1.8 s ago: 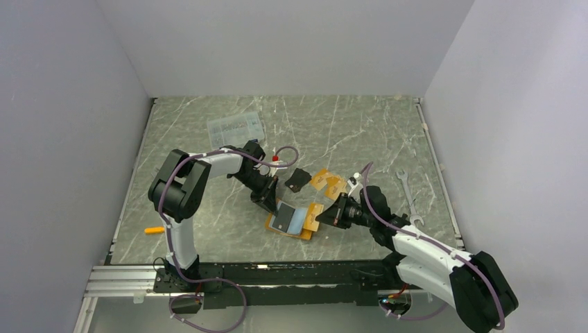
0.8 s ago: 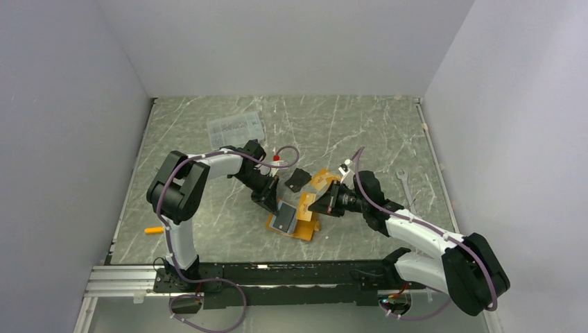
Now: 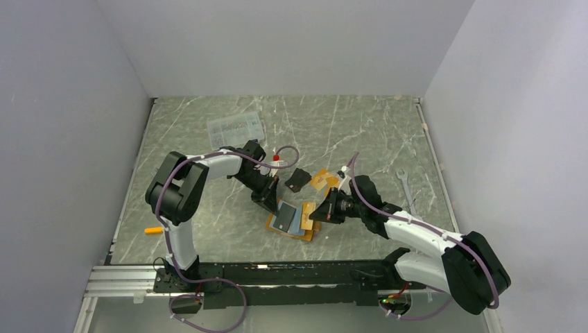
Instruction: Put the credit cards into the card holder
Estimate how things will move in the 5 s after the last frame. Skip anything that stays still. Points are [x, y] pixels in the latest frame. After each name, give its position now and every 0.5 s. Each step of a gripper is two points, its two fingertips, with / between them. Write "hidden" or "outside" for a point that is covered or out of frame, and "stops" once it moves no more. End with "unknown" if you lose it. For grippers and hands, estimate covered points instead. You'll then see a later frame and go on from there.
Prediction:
gold credit card: [309, 215] [298, 219] [295, 220] [298, 230] [298, 232] [297, 230] [296, 228] [294, 226] [292, 225] [288, 221] [282, 215]
robot's right gripper: [310, 216]/[310, 216] [300, 219]/[300, 220] [297, 221]/[297, 221] [303, 233]/[303, 233] [301, 232]/[302, 232] [301, 227]/[301, 228] [301, 224]/[301, 224] [296, 227]/[296, 227] [283, 222]/[298, 224] [280, 224]/[295, 223] [279, 219]/[296, 217]

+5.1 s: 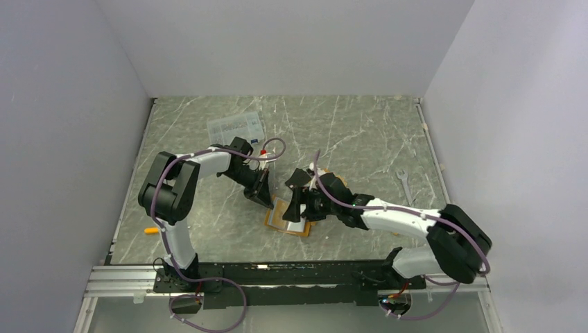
robot's left gripper: [273, 207]/[273, 207] [272, 208]/[272, 208] [272, 208]/[272, 208] [271, 208]/[271, 208] [275, 199]/[275, 199] [276, 202]/[277, 202] [295, 210]/[299, 211] [298, 217]/[301, 217] [294, 217]/[295, 218] [288, 213]/[292, 218] [278, 191]/[285, 203]
robot's right gripper: [284, 217]/[301, 215] [303, 221]/[320, 219] [308, 218]/[314, 217] [319, 220]/[320, 220] [316, 221]/[316, 221] [305, 216]/[305, 216] [309, 219]/[310, 219] [315, 222]/[315, 222] [309, 214]/[309, 214] [295, 212]/[295, 212] [293, 214]/[293, 214]

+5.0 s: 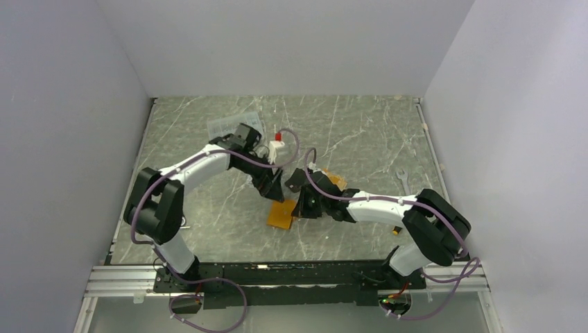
orange card holder: [281, 213] [282, 212] [282, 212] [282, 213] [292, 215] [300, 216] stops
robot's left gripper: [276, 187]/[284, 199] [228, 119]/[250, 138] [241, 162]/[254, 185] [260, 185]/[263, 211] [278, 199]/[275, 222] [290, 206]/[288, 220] [287, 203]/[286, 219] [289, 206]/[289, 218] [293, 221]/[293, 221] stops
robot's right gripper: [293, 214]/[293, 214] [294, 214]/[294, 214] [296, 213]/[296, 213] [296, 213]/[296, 213] [308, 213]/[308, 213] [319, 215]/[322, 216] [322, 216]/[326, 217] [321, 214]/[323, 215] stops

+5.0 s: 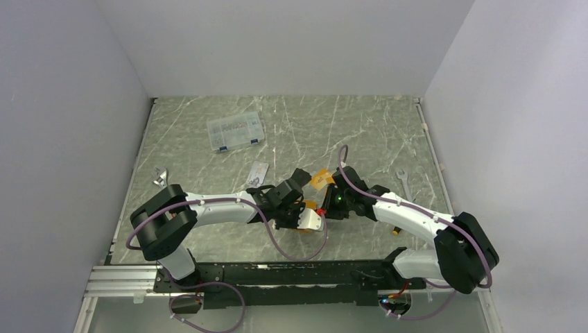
orange card holder: [304, 216] [304, 216] [304, 216] [303, 214] [301, 213] [300, 212] [298, 212] [290, 217] [290, 214] stops
robot's left gripper: [295, 222]/[295, 222] [295, 222]/[295, 222] [295, 222]/[295, 222] [293, 222]/[293, 222] [293, 223]/[293, 223] [292, 224]/[292, 224] [290, 225]/[290, 225] [280, 218]/[280, 218] [272, 221]/[272, 221] [277, 221]/[277, 221] [280, 221]/[280, 221]
robot's right gripper: [319, 214]/[323, 215] [319, 214]/[322, 215] [315, 215]/[321, 216] [316, 213]/[316, 213] [308, 213]/[308, 213] [302, 211]/[302, 211] [296, 211]/[296, 211] [289, 213]/[289, 213] [289, 214]/[289, 214] [295, 215]/[295, 215] [298, 215]/[298, 215]

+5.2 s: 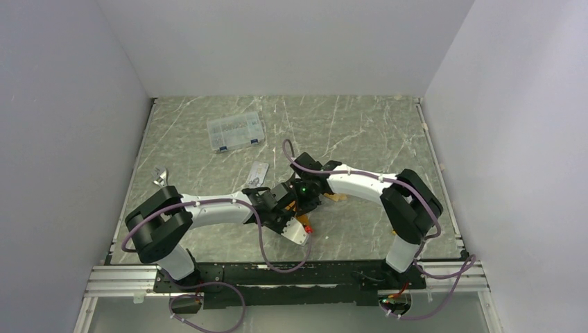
robot's left gripper: [280, 221]/[280, 221] [280, 221]/[280, 221] [280, 221]/[280, 221] [280, 222]/[280, 222] [281, 222]/[276, 232] [260, 179]/[257, 209] [212, 158]/[225, 184] [190, 148]/[211, 164] [187, 170]/[208, 177] [193, 176]/[213, 180] [187, 160]/[209, 166]
robot's right gripper: [297, 215]/[297, 215] [296, 216]/[296, 216] [296, 219]/[296, 219] [296, 221]/[297, 221] [295, 223]/[295, 223] [290, 223]/[295, 222] [285, 215]/[300, 212] [275, 175]/[302, 170] [365, 164]/[390, 173] [399, 168]/[421, 184] [400, 164]/[422, 180]

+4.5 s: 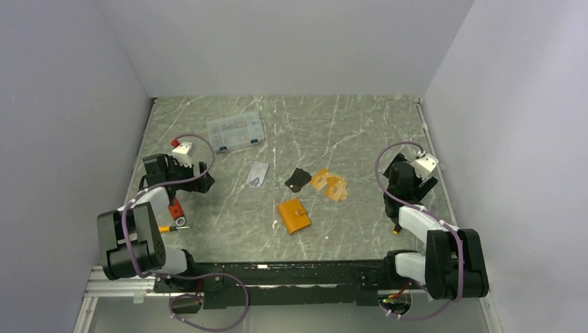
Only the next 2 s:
robot's left gripper: [193, 175]/[213, 180] [186, 160]/[208, 165] stops
robot's right gripper: [400, 168]/[421, 184] [400, 164]/[421, 179] [393, 161]/[417, 173] [384, 161]/[408, 170] [381, 162]/[406, 169]

